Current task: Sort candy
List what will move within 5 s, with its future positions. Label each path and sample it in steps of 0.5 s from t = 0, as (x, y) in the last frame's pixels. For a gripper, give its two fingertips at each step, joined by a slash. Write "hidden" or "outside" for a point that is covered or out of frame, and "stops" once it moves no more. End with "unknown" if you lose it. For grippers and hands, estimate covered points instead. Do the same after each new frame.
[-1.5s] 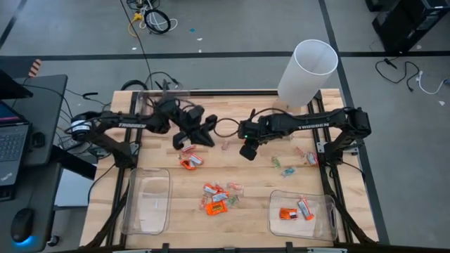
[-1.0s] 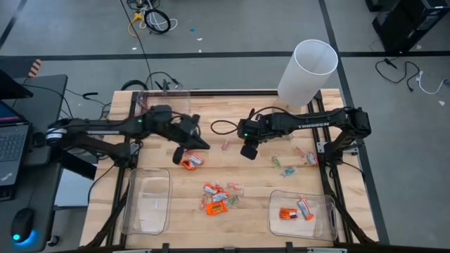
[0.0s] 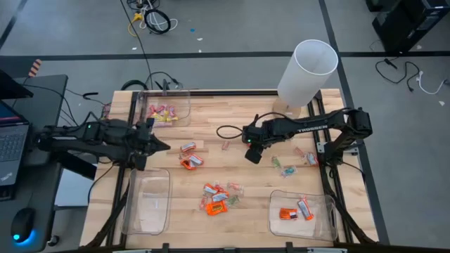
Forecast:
robot's left gripper: (171, 148)/(171, 148) (172, 152)/(172, 152) (174, 149)/(174, 149) (177, 151)/(177, 151) (175, 150)/(175, 150) (175, 147)/(175, 147) (174, 142)/(174, 142) (173, 131)/(173, 131) (173, 130)/(173, 130) (174, 132)/(174, 132) (179, 138)/(179, 139)
robot's right gripper: (253, 147)/(256, 143) (251, 143)/(254, 139) (243, 139)/(246, 135) (239, 139)/(243, 136) (243, 142)/(247, 139) (244, 142)/(247, 138) (251, 146)/(255, 143) (251, 152)/(255, 148) stops

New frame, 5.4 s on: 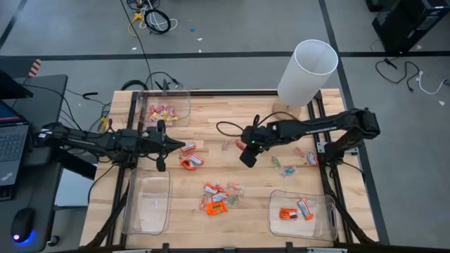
orange and white candy bar: (242, 146) (250, 183) (277, 197) (291, 195) (289, 201) (286, 205) stops
robot's right gripper: (245, 152)/(245, 152) (257, 186)/(257, 186) (289, 204)/(289, 204) (303, 200)/(303, 200) (296, 206)/(296, 206) (294, 211)/(294, 210) (291, 208)/(291, 207) (291, 209)/(292, 207) (283, 205)/(283, 202) (280, 166)/(281, 164) (281, 141)/(282, 139)

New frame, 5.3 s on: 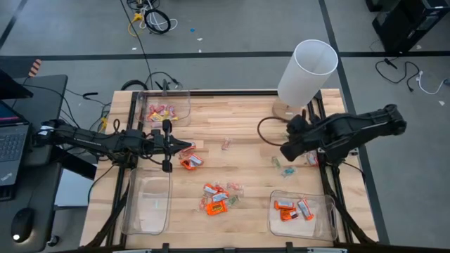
robot's right gripper: (288, 138)/(289, 136) (295, 145)/(297, 144) (307, 153)/(309, 152) (309, 156)/(310, 155) (305, 159)/(306, 158) (308, 160)/(308, 160) (311, 161)/(311, 161) (313, 160)/(313, 160) (312, 160)/(312, 160) (311, 160)/(311, 160) (295, 161)/(295, 161)

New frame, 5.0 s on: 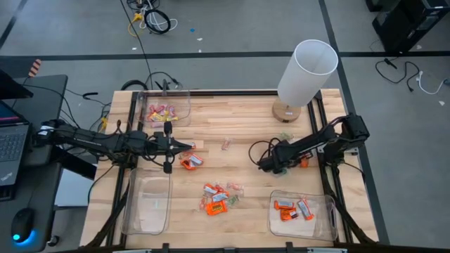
robot's right gripper: (295, 161)/(295, 161) (307, 158)/(307, 158) (296, 164)/(296, 164) (292, 158)/(292, 158) (301, 157)/(301, 157) (298, 158)/(300, 157) (295, 161)/(303, 159) (294, 161)/(304, 158) (295, 163)/(304, 161) stops

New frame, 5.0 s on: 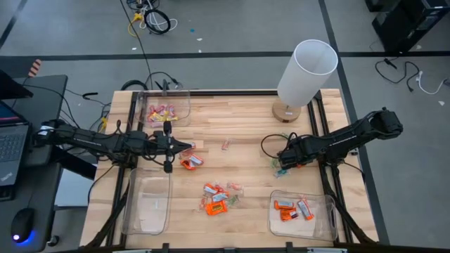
orange and white candy bar: (299, 161) (300, 162) (296, 161) (288, 161) (266, 161) (260, 167) (270, 187) hidden hidden hidden hidden
robot's right gripper: (296, 164)/(302, 162) (297, 164)/(303, 163) (296, 165)/(301, 164) (278, 165)/(281, 163) (257, 164)/(258, 162) (249, 165)/(250, 162) (263, 187)/(264, 183) (296, 207)/(296, 205) (303, 215)/(303, 213) (299, 213)/(300, 208) (289, 204)/(290, 199)

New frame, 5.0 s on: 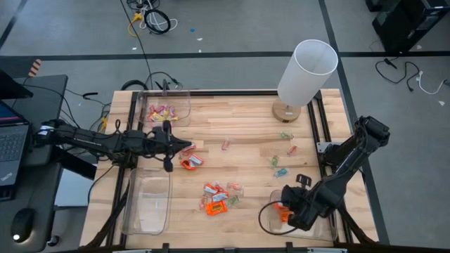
robot's left gripper: (192, 144)/(192, 144) (191, 152)/(191, 152) (192, 147)/(192, 148) (199, 161)/(199, 161) (198, 166)/(198, 167) (197, 159)/(197, 160) (196, 158)/(196, 163) stops
robot's right gripper: (289, 204)/(290, 199) (269, 186)/(270, 181) (245, 171)/(246, 166) (240, 166)/(241, 161) (240, 166)/(241, 161) (244, 166)/(245, 160) (248, 165)/(250, 159) stops

